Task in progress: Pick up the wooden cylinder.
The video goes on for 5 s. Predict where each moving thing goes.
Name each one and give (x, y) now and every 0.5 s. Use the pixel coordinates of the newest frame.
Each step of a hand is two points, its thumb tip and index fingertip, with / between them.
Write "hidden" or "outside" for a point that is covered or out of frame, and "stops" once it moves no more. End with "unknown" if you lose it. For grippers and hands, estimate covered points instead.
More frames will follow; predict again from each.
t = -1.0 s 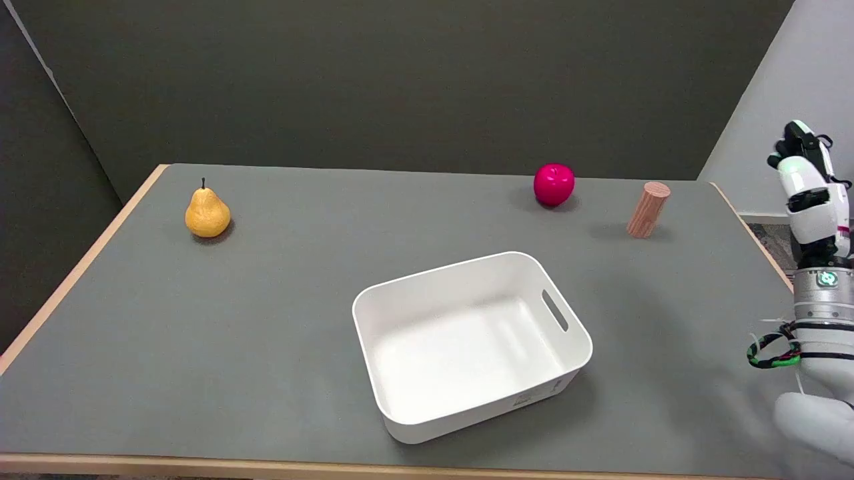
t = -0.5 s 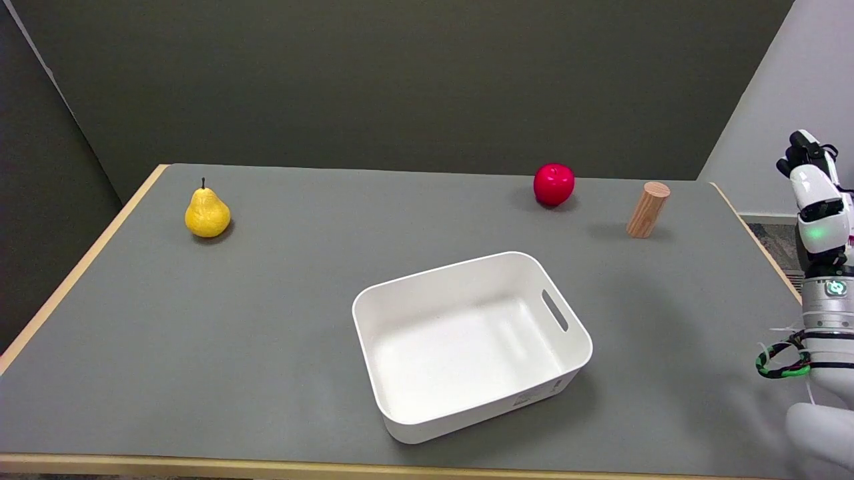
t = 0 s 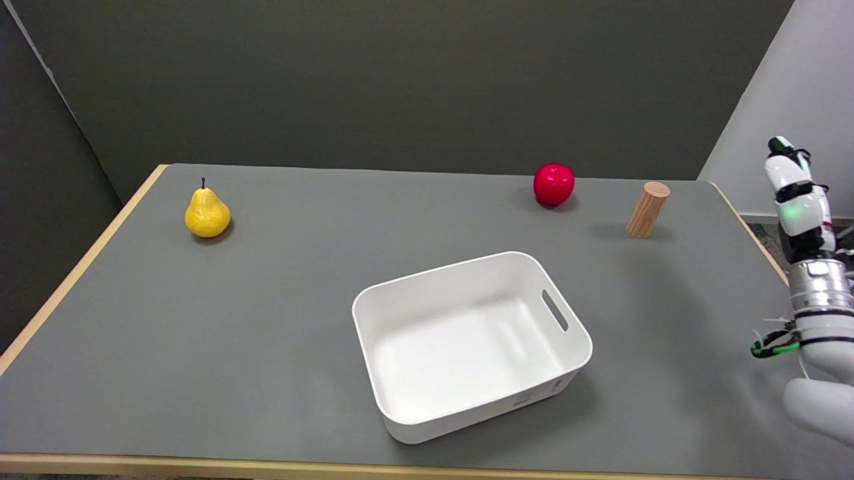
five-fingered robot hand: (770, 163)/(775, 140) (737, 166)/(741, 153) (705, 169)/(708, 166) (673, 172)/(674, 179) (668, 171)/(670, 179) (665, 171)/(669, 179) (656, 170)/(663, 179) (636, 185)/(653, 180) (622, 207)/(643, 186) (624, 213)/(634, 194) (623, 211)/(635, 199)

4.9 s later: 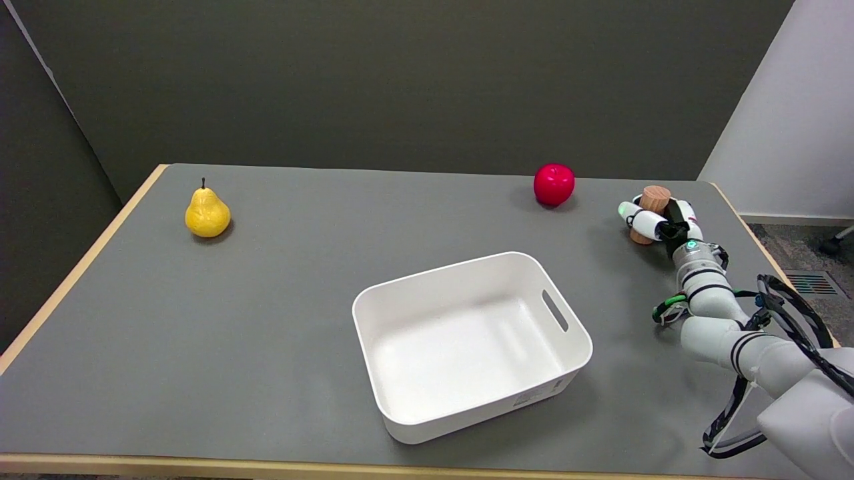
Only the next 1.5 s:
wooden cylinder: (650, 215) (651, 214) (653, 200) (653, 180)
five-fingered robot hand: (622, 209)/(634, 201) (628, 214)/(636, 191) (628, 205)/(636, 179) (628, 185)/(635, 159)

